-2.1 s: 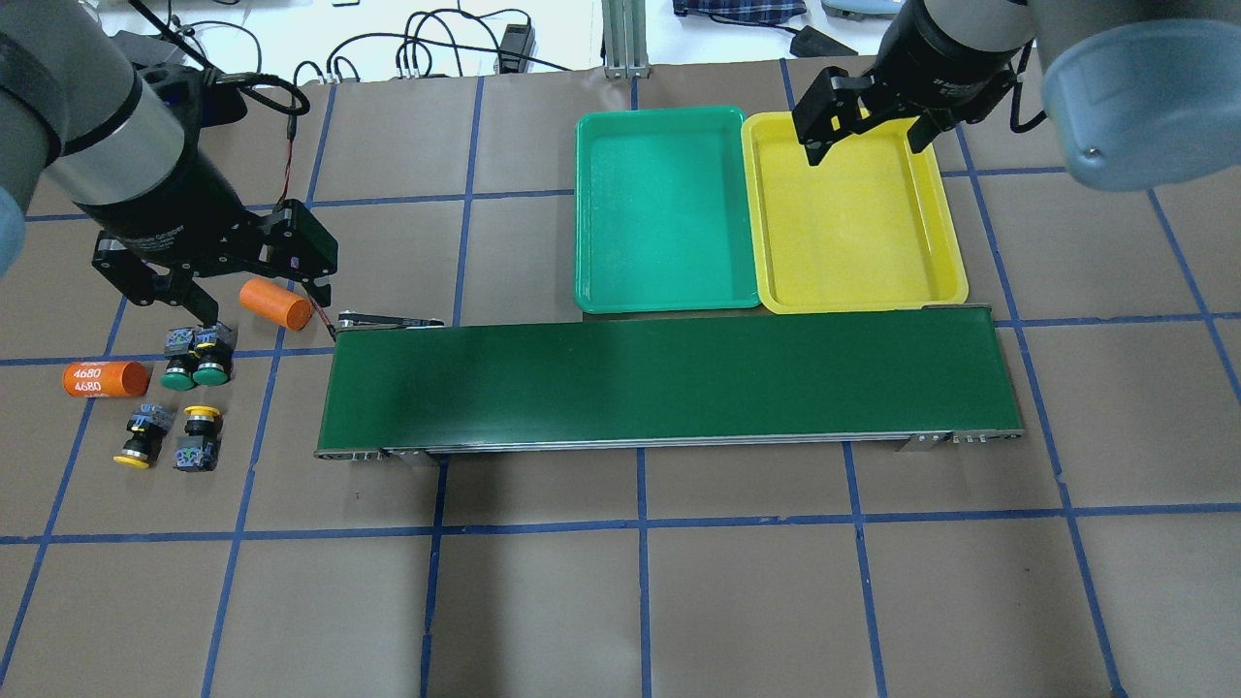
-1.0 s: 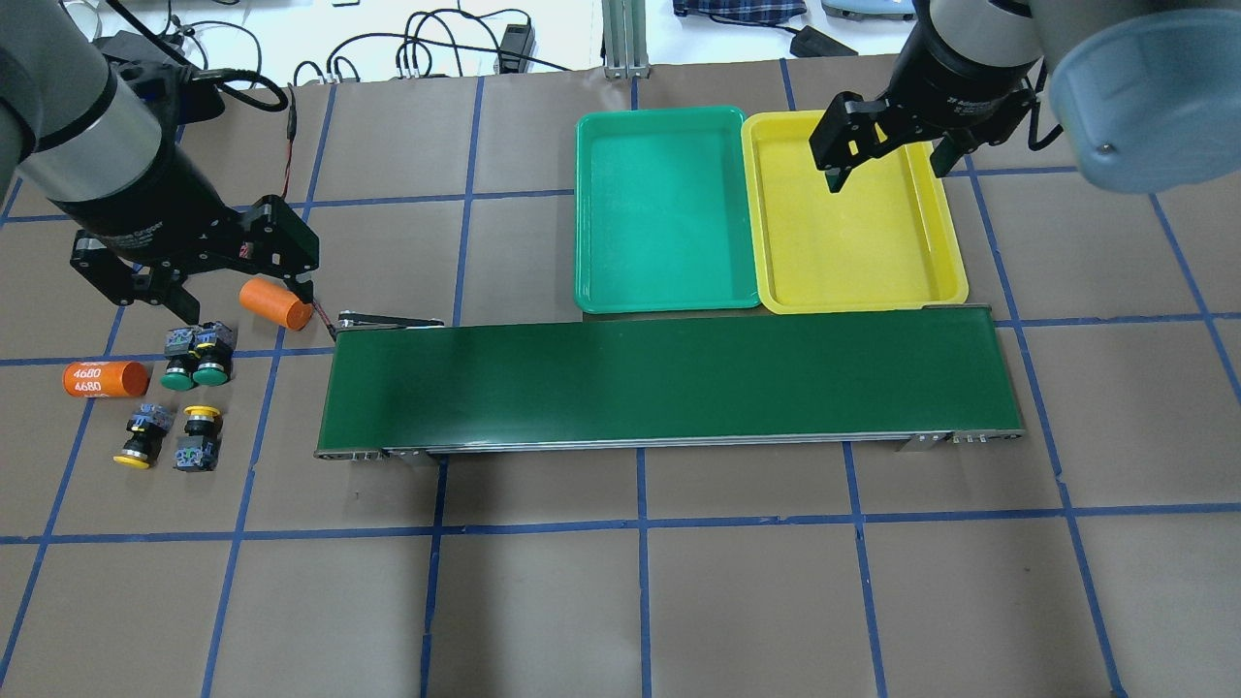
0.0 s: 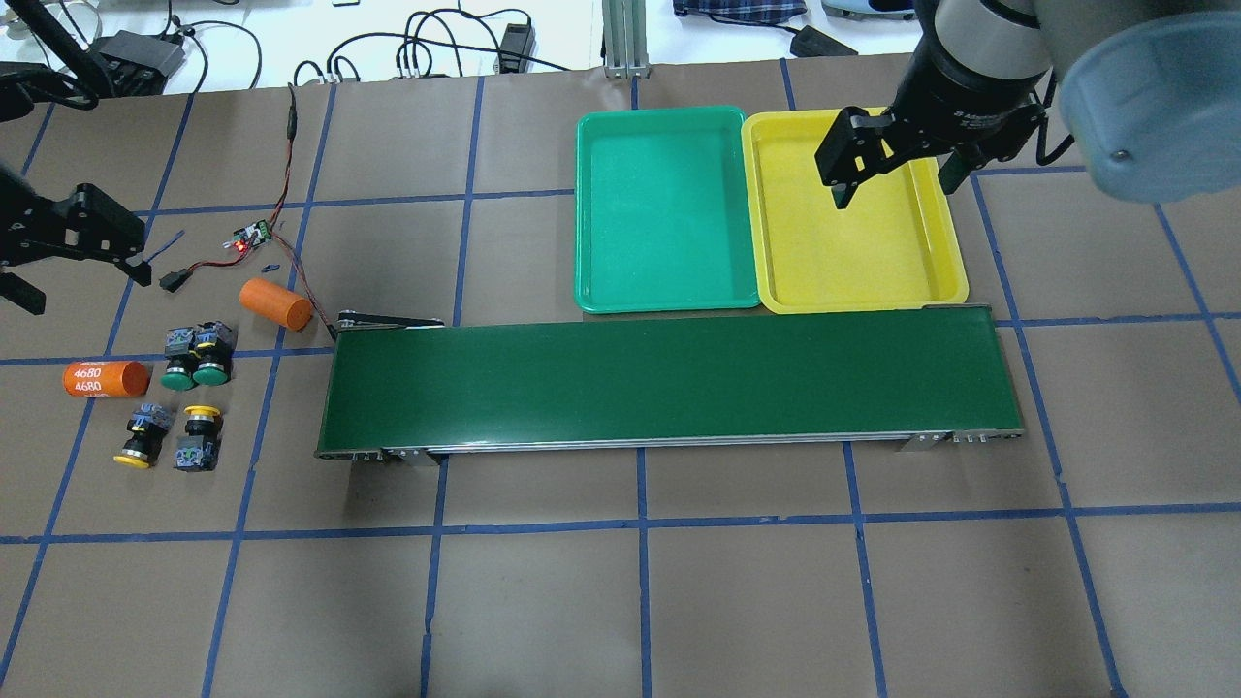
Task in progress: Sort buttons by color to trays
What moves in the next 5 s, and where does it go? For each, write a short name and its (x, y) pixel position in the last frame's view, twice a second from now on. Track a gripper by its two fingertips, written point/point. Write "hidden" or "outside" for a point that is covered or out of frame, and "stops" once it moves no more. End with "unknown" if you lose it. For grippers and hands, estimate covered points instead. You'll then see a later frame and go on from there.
orange cylinder marked 4680: (105, 380) (105, 380) (105, 380) (105, 380) (105, 380) (105, 380) (104, 380) (103, 380) (103, 380) (99, 373) (86, 339)
robot's left gripper: (49, 305)/(147, 279) outside/(77, 278) (27, 306)/(101, 299) (54, 335)/(121, 326) (66, 345)/(132, 336) (70, 350)/(135, 342) (71, 358)/(136, 350) (65, 365)/(132, 360) (72, 369)/(137, 365) (80, 371)/(139, 372) (61, 332)/(122, 334)

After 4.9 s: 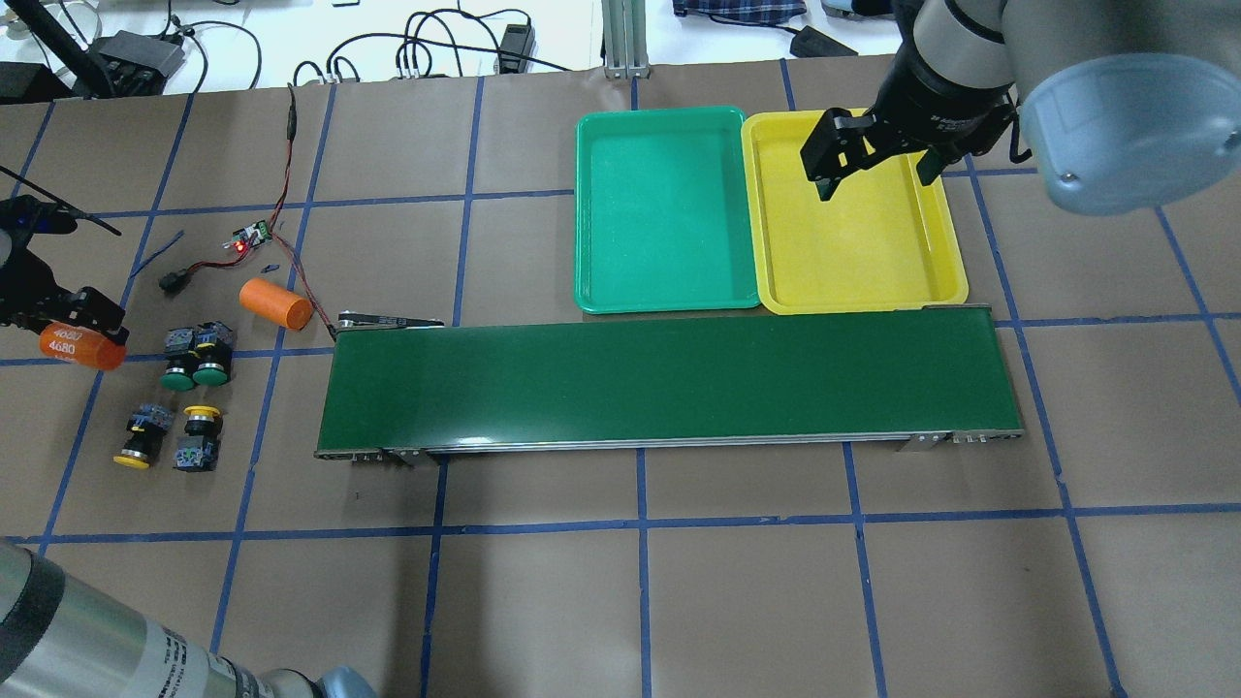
orange cylinder marked 4680: (81, 347) (124, 283) (278, 256) (342, 325) (355, 352) (367, 376) (375, 377) (395, 375) (410, 374) (425, 374) (440, 374)
robot's left gripper: (63, 341)/(123, 343) (108, 268)/(172, 264) (260, 253)/(326, 245) (316, 326)/(382, 313) (324, 359)/(391, 345) (324, 353)/(397, 340) (238, 283)/(314, 270) (186, 263)/(257, 259) (216, 273)/(279, 279) (228, 278)/(287, 287) (242, 283)/(300, 290)
robot's right gripper: (825, 191)/(918, 179) (826, 189)/(919, 178) (827, 189)/(920, 177) (827, 189)/(921, 177) (827, 189)/(920, 177) (824, 199)/(915, 185) (818, 221)/(904, 207) (809, 225)/(898, 213) (798, 233)/(887, 220) (798, 241)/(886, 228) (817, 237)/(906, 219)

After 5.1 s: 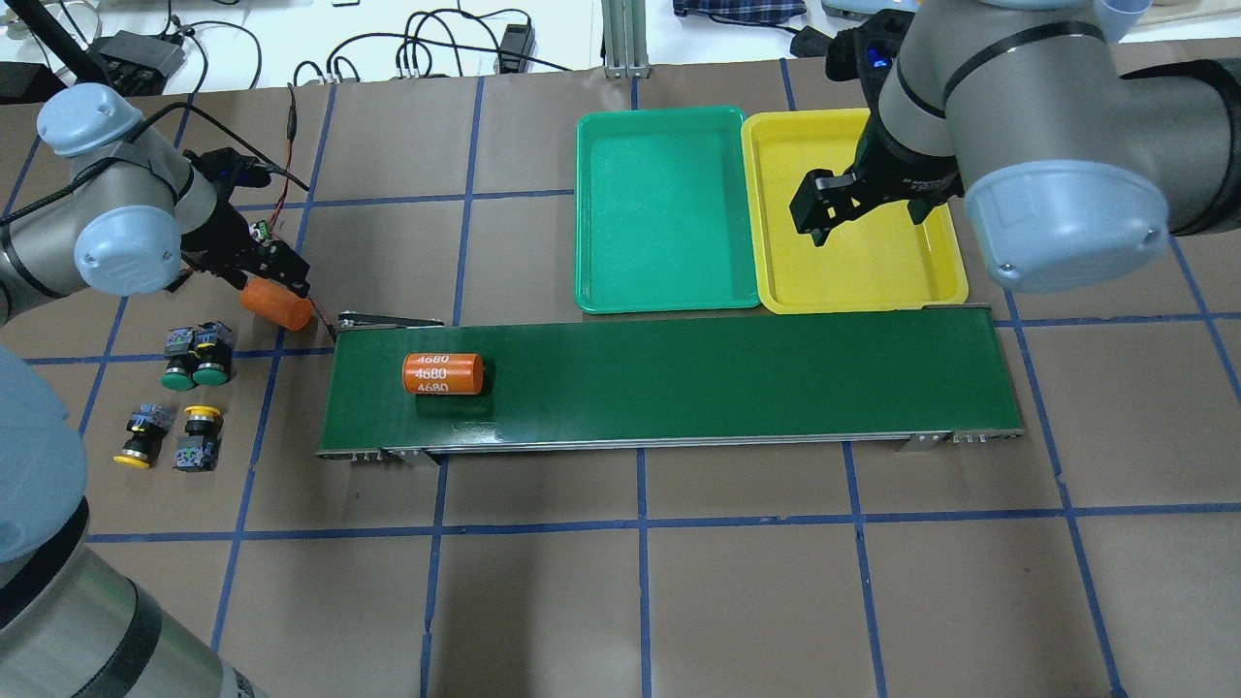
orange cylinder marked 4680: (442, 374) (458, 372) (472, 372) (485, 372) (497, 372) (511, 372) (530, 370) (545, 370) (559, 370) (573, 369) (584, 368)

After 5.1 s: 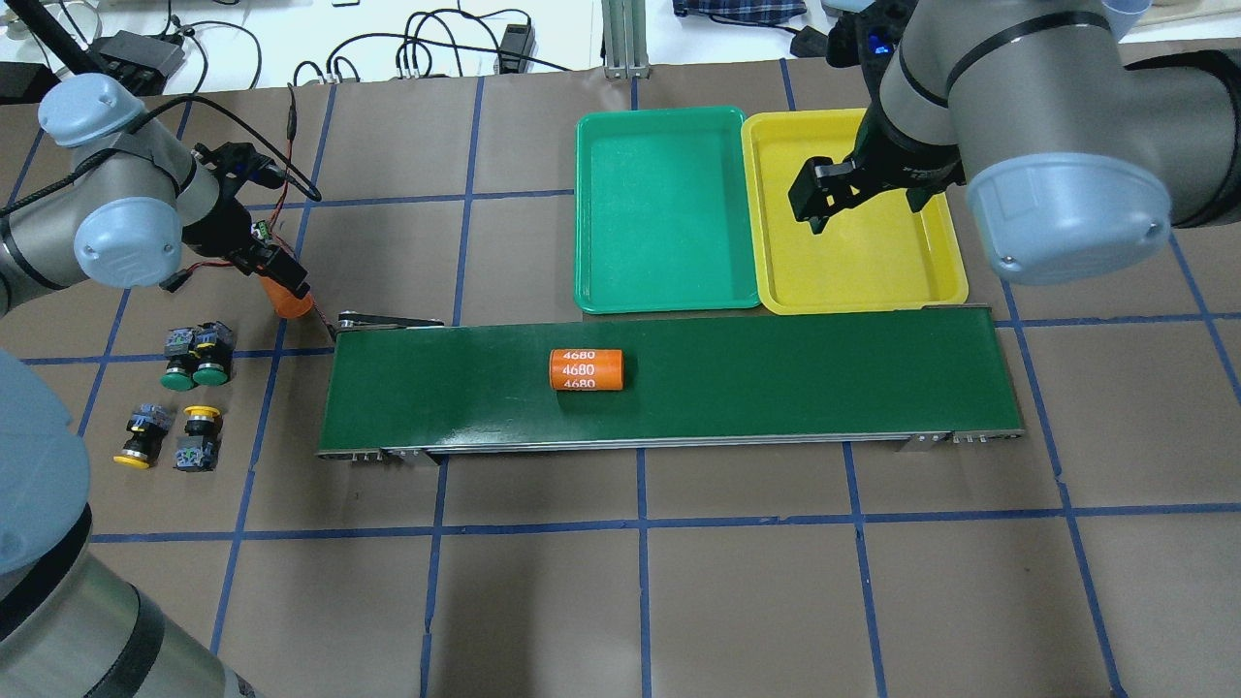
orange cylinder marked 4680: (586, 368) (603, 368) (615, 368) (629, 368) (645, 366) (661, 366) (675, 366) (690, 364) (702, 364) (718, 364) (731, 364)
plain orange cylinder: (283, 289) (269, 275) (289, 299) (329, 332) (375, 366) (378, 375) (383, 373) (403, 362) (415, 363) (427, 380) (439, 380)
robot's left gripper: (251, 268)/(300, 289) (236, 259)/(291, 273) (255, 295)/(319, 296) (308, 370)/(376, 345) (342, 379)/(407, 350) (339, 386)/(408, 355) (341, 387)/(408, 356) (341, 381)/(406, 352) (310, 356)/(383, 329) (174, 300)/(253, 289) (144, 289)/(210, 288)

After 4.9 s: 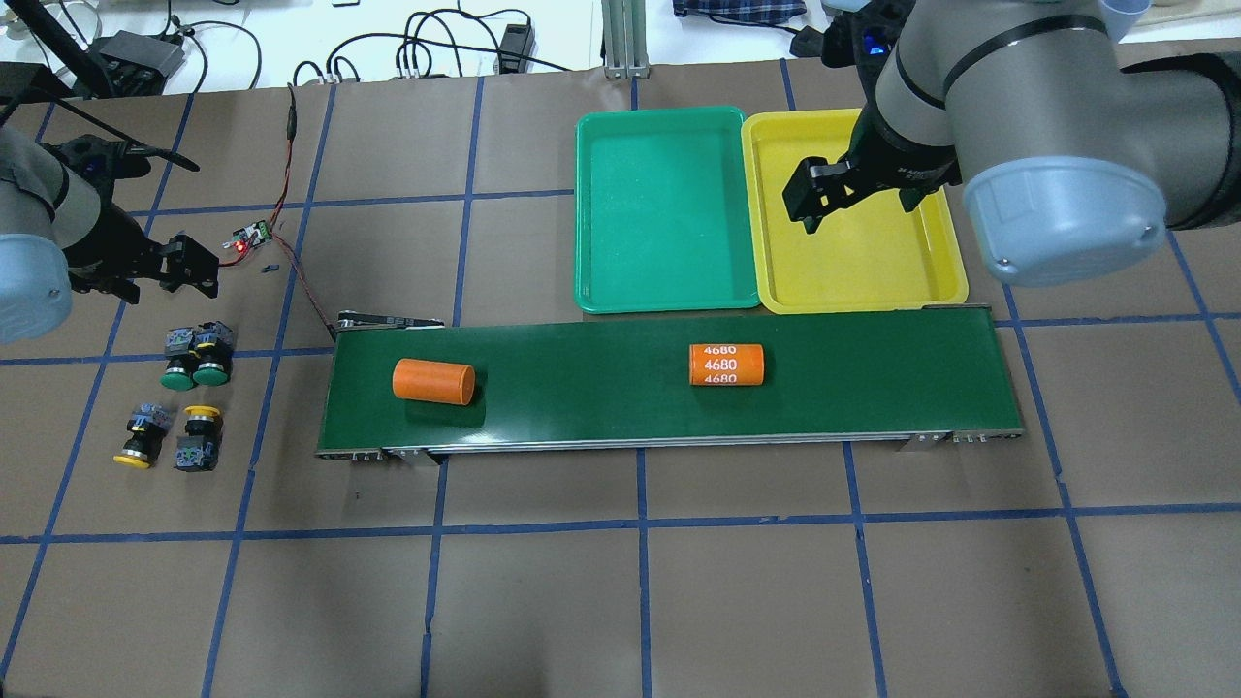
orange cylinder marked 4680: (727, 364) (748, 364) (763, 363) (777, 363) (790, 363) (803, 362) (824, 361) (840, 361) (855, 360) (871, 359) (887, 358)
plain orange cylinder: (434, 382) (455, 376) (470, 374) (484, 374) (497, 374) (508, 374) (529, 372) (545, 372) (560, 372) (575, 372) (590, 372)
green push button: (213, 355) (213, 355) (213, 355) (213, 355) (213, 355) (213, 355) (213, 354) (208, 349) (211, 331) (267, 321) (333, 344)
robot's left gripper: (141, 290)/(209, 287) (170, 306)/(219, 308) (182, 321)/(229, 322) (192, 331)/(233, 331) (191, 329)/(231, 330) (193, 331)/(233, 332) (196, 336)/(234, 336) (202, 338)/(226, 338) (198, 314)/(222, 313) (249, 287)/(275, 283) (325, 335)/(351, 330)

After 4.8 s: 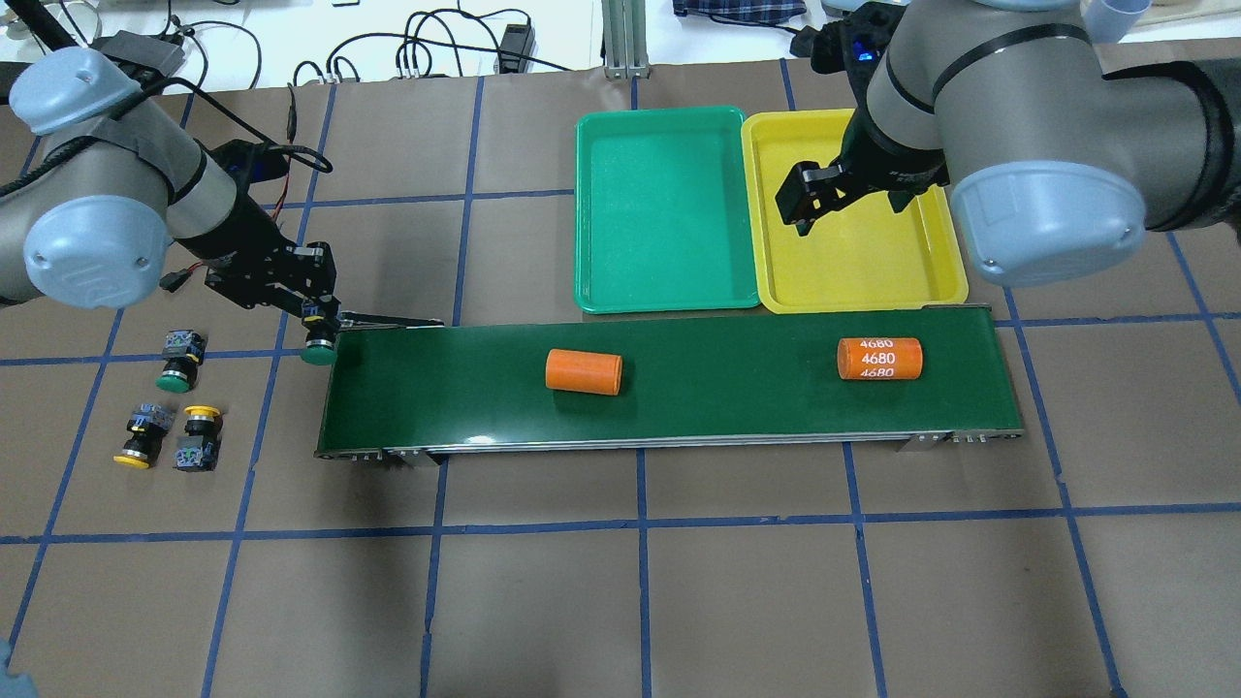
orange cylinder marked 4680: (880, 359) (896, 357) (911, 357) (927, 357) (942, 355) (956, 354) (970, 354) (983, 353) (1001, 352) (1044, 367) (1089, 388)
plain orange cylinder: (584, 372) (600, 371) (614, 370) (628, 370) (643, 369) (657, 368) (670, 368) (683, 368) (699, 368) (713, 368) (726, 366)
green push button: (320, 332) (353, 363) (382, 373) (405, 376) (419, 376) (432, 376) (445, 375) (458, 374) (474, 374) (488, 374) (500, 374)
green push button: (180, 361) (180, 361) (180, 361) (180, 361) (180, 361) (180, 361) (180, 362) (180, 362) (185, 341) (220, 329) (285, 348)
robot's left gripper: (305, 312)/(331, 308) (342, 348)/(368, 343) (335, 353)/(391, 345) (240, 296)/(313, 286) (132, 303)/(202, 301) (153, 322)/(214, 325) (158, 340)/(217, 342) (178, 346)/(205, 347) (177, 329)/(203, 330) (218, 302)/(246, 303) (300, 339)/(330, 339)

